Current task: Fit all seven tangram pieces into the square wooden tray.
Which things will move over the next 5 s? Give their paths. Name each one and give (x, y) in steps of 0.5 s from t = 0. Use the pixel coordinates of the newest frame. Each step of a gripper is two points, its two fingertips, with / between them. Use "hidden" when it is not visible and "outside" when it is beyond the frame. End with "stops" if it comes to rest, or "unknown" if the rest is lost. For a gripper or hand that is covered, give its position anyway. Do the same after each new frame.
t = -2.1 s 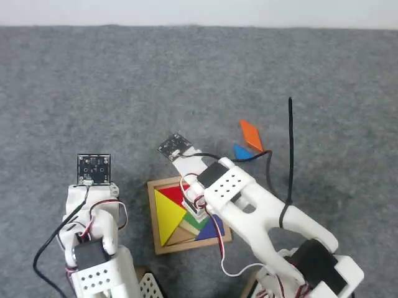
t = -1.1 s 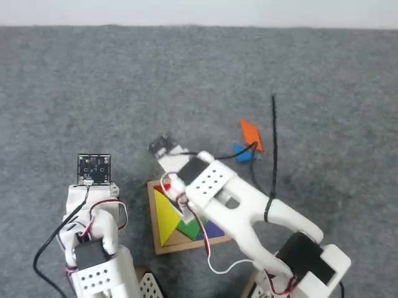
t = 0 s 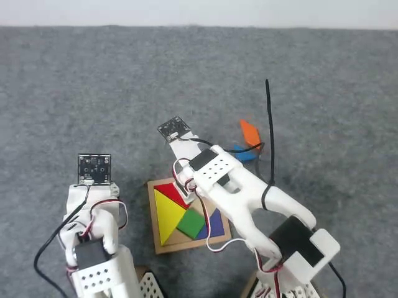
right gripper: (198, 199)/(208, 191) (188, 213)/(197, 204) (185, 210)/(195, 201) (219, 180)/(231, 172) (237, 170)/(250, 155) (241, 166)/(250, 145) (245, 164)/(254, 140) (242, 166)/(254, 143) (241, 162)/(255, 141) (239, 157)/(256, 140) (240, 156)/(257, 139)

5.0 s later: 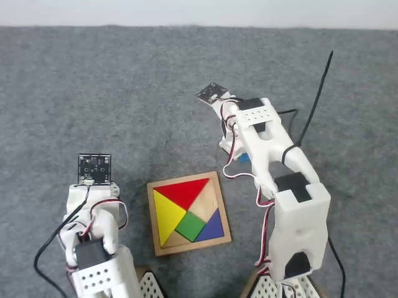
small light blue triangle: (246, 155) hidden hidden hidden hidden hidden (241, 157) hidden hidden hidden (209, 200)
right gripper: (240, 156)/(257, 139) (240, 161)/(254, 142) (242, 165)/(253, 145) (244, 165)/(255, 148) (241, 166)/(252, 149) (233, 166)/(245, 151) (235, 163)/(247, 150) (233, 167)/(245, 155) (227, 177)/(239, 164) (222, 186)/(234, 173) (203, 207)/(216, 194)

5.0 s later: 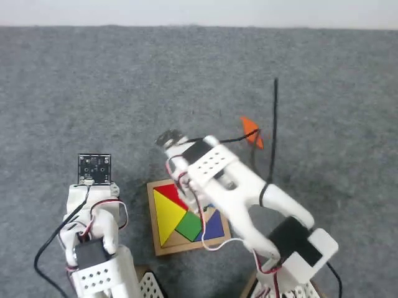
small light blue triangle: (209, 200) (200, 206) (200, 206) (197, 204) hidden hidden (198, 208) stops
right gripper: (203, 207)/(216, 194) (193, 212)/(207, 201) (192, 210)/(207, 201) (189, 207)/(205, 201) (186, 215)/(205, 208) (199, 202)/(219, 194) (224, 174)/(243, 164) (234, 154)/(253, 143) (245, 133)/(264, 122) (246, 134)/(265, 125) (247, 135)/(266, 127)

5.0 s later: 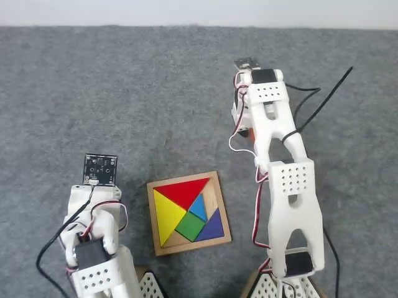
orange parallelogram piece: (256, 132) (244, 133) (246, 135) (249, 135) (250, 131) (257, 143) (237, 166) (217, 189) (209, 199) stops
left gripper: (104, 207)/(110, 208) (104, 207)/(110, 208) (104, 207)/(110, 208) (104, 207)/(110, 208) (104, 207)/(110, 208) (104, 207)/(110, 208) (107, 207)/(113, 208) (111, 206)/(117, 207) stops
right gripper: (247, 135)/(266, 127) (233, 137)/(254, 129) (238, 137)/(256, 127) (241, 139)/(257, 125) (243, 133)/(257, 123) (249, 145)/(264, 135) (229, 168)/(243, 157) (209, 192)/(223, 180) (201, 201)/(215, 190) (201, 202)/(215, 190) (207, 199)/(221, 186)

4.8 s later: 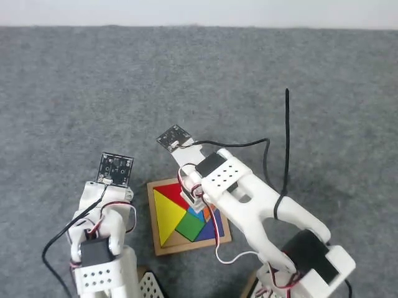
left gripper: (112, 206)/(118, 207) (112, 206)/(118, 207) (112, 206)/(118, 207) (112, 206)/(118, 207) (112, 206)/(118, 207) (112, 206)/(118, 207) (112, 206)/(118, 207) (112, 206)/(118, 207) (113, 206)/(120, 207) (115, 216)/(122, 217) (116, 220)/(123, 222)
right gripper: (201, 202)/(216, 189) (215, 194)/(230, 182) (227, 169)/(240, 161) (234, 146)/(244, 142) (234, 138)/(242, 135) (225, 153)/(232, 150) (233, 160)/(240, 158) (239, 187)/(246, 184) (245, 207)/(251, 204) (246, 210)/(252, 207) (246, 210)/(252, 207)

